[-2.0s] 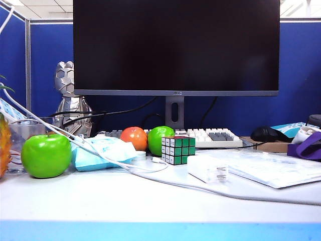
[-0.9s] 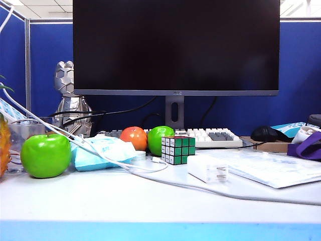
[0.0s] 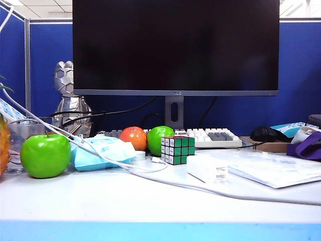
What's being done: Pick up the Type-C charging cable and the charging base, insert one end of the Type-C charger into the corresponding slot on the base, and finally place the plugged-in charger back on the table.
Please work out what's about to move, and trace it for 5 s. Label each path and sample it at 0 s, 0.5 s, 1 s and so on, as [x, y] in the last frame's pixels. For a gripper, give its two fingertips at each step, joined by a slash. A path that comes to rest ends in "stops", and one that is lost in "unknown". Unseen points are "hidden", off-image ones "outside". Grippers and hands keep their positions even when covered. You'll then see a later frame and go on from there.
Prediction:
white charger base: [207, 169] [207, 169] [207, 169] [207, 169] [201, 168] [191, 166] [195, 25] hidden hidden hidden hidden
robot's left gripper: outside outside outside outside outside outside outside [74, 6]/[75, 5] [127, 87]/[128, 87] [113, 147]/[118, 159] [117, 167]/[122, 184]
robot's right gripper: outside [210, 39]/[210, 39] [192, 134]/[227, 144] [185, 160]/[222, 165] [188, 180]/[225, 181] [181, 184]/[198, 181] [184, 39]/[200, 43] outside outside outside outside

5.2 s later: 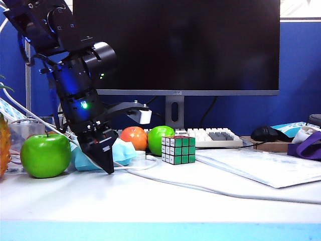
white Type-C charging cable: [99, 159] [107, 120] [115, 87] [118, 93] [112, 135] [104, 170] [103, 177] [103, 177] [103, 177] [107, 177] [136, 151]
robot's left gripper: [119, 178]/[119, 178] [121, 124]/[122, 125] [142, 55]/[143, 53] [137, 64]/[138, 60] [150, 138]/[151, 136] [149, 145]/[174, 116] [157, 136]/[150, 144] [173, 153]/[168, 167] [171, 175]/[168, 185] [168, 180]/[166, 185] [170, 178]/[170, 179]

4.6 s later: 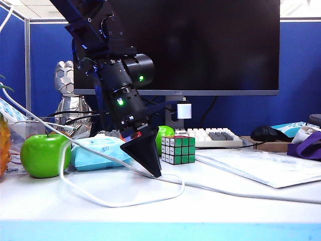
white Type-C charging cable: [108, 176] [148, 140] [158, 137] [150, 149] [160, 138] [145, 160] [136, 173] stops
robot's left gripper: [168, 180]/[167, 183] [194, 137]/[195, 137] [218, 79]/[219, 76] [194, 112]/[196, 109] [208, 92]/[210, 89] [178, 138]/[181, 137] [176, 176]/[194, 171] [176, 161]/[186, 163] [192, 157]/[196, 163] [190, 166]/[194, 172] [193, 172]/[197, 178]

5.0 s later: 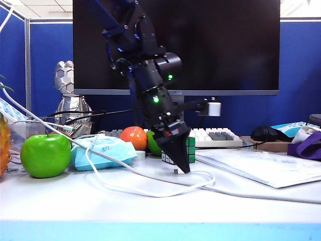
white Type-C charging cable: [136, 173] [136, 173] [153, 159] [174, 118] [127, 72] [115, 67] [111, 68] [101, 66] [98, 65] stops
robot's left gripper: [191, 170]/[196, 177] [193, 175]/[197, 183] [196, 180]/[196, 181] [235, 73]/[237, 71] outside outside stops

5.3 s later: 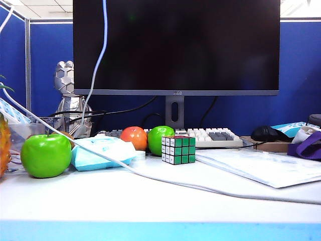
white Type-C charging cable: [97, 65] [98, 65] [100, 65] [101, 65] [103, 66] [104, 66] [106, 67] [104, 67] [105, 67] [126, 88] [145, 115]

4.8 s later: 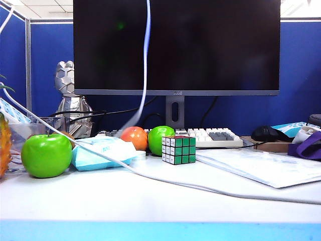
white charger base: hidden hidden hidden [216, 130] [213, 162] [211, 146] [210, 154] [209, 166] stops
white Type-C charging cable: [139, 111] [158, 122] [150, 137] [142, 152] [141, 157] [142, 154] [151, 152] [156, 152] stops
robot's right gripper: outside outside [211, 65]/[226, 67] [214, 145]/[229, 143] [204, 178]/[222, 174] [207, 155]/[226, 152] [201, 131]/[226, 129] [233, 42]/[233, 42] outside outside outside

